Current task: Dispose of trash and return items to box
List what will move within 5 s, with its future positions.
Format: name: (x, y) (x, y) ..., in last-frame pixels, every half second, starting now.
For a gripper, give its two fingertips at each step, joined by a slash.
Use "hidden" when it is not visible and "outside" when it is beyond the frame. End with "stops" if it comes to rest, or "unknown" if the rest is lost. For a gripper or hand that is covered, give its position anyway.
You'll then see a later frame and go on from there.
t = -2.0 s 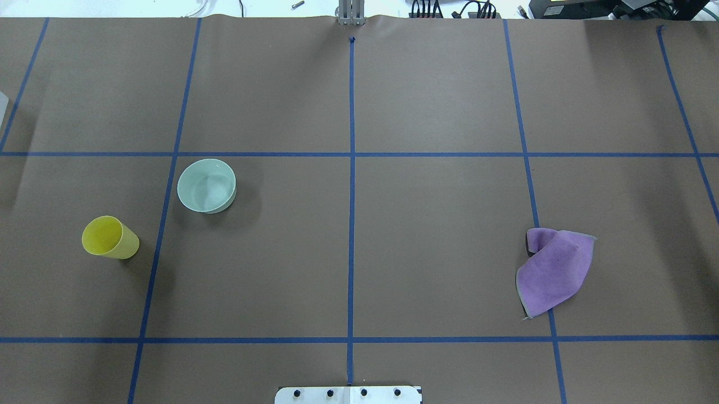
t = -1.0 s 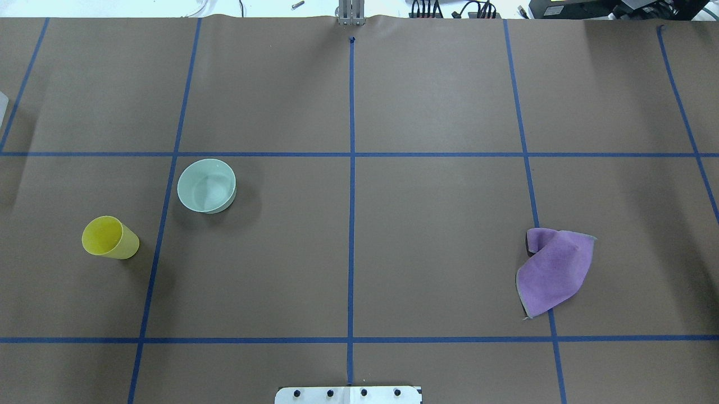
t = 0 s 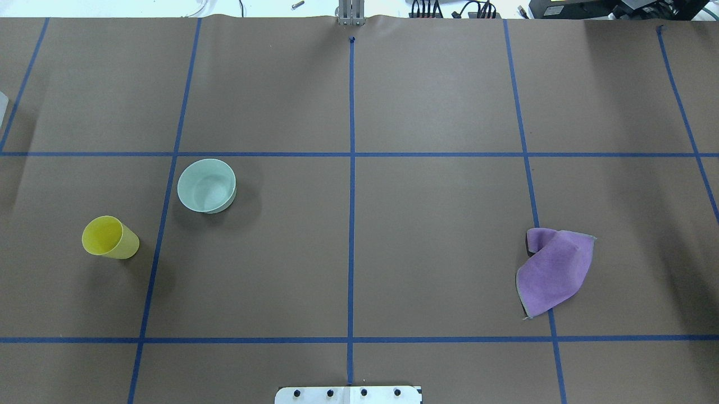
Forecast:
left gripper: outside outside (37, 186)/(34, 195) (88, 217)/(83, 226) (95, 226)/(91, 233) outside outside outside outside outside outside
right gripper: outside (629, 156)/(633, 165) (600, 161)/(603, 170) (587, 165)/(590, 174) stops

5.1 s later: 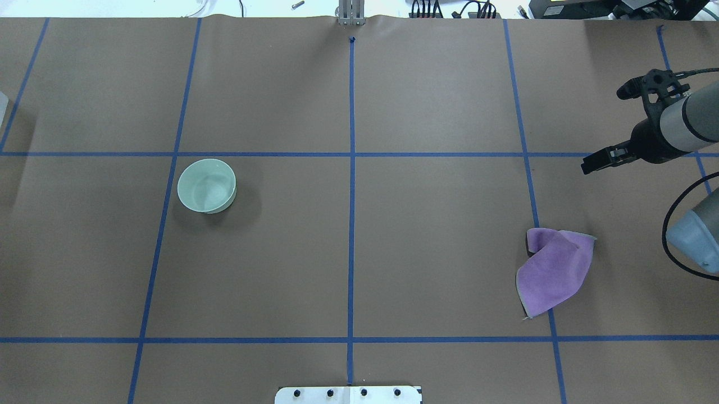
pale green bowl: (207, 186) (207, 186) (207, 186) (207, 186) (207, 185) (206, 183) (206, 180) (151, 157) (78, 127) (19, 102) hidden
left gripper: outside outside outside outside (57, 112)/(54, 120) (116, 135)/(112, 147) (175, 159)/(171, 173) outside outside outside outside

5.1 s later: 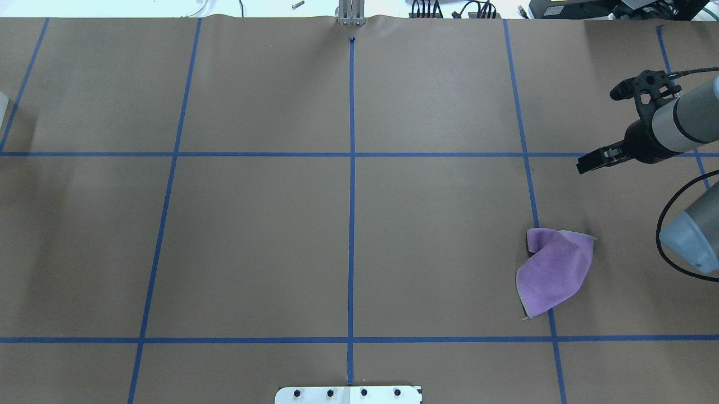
right gripper: (577, 165)/(581, 174) (576, 164)/(580, 173) (575, 164)/(579, 173) (575, 164)/(578, 173) (573, 162)/(576, 171) (572, 162)/(575, 171) (570, 161)/(572, 170) (541, 162)/(543, 173) (507, 175)/(509, 188) (528, 199)/(530, 212) (546, 223)/(548, 235)

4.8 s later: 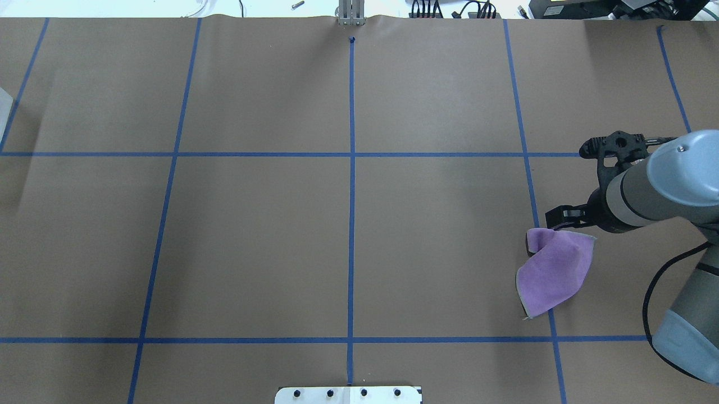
purple cloth: (554, 269) (554, 269) (554, 269) (554, 269) (554, 269) (595, 247) (651, 216) (706, 185) hidden hidden hidden
right gripper: (547, 217)/(549, 229) (545, 234)/(546, 245) (553, 239)/(554, 249) (557, 241)/(557, 251) (557, 241)/(557, 251) outside outside outside outside outside outside

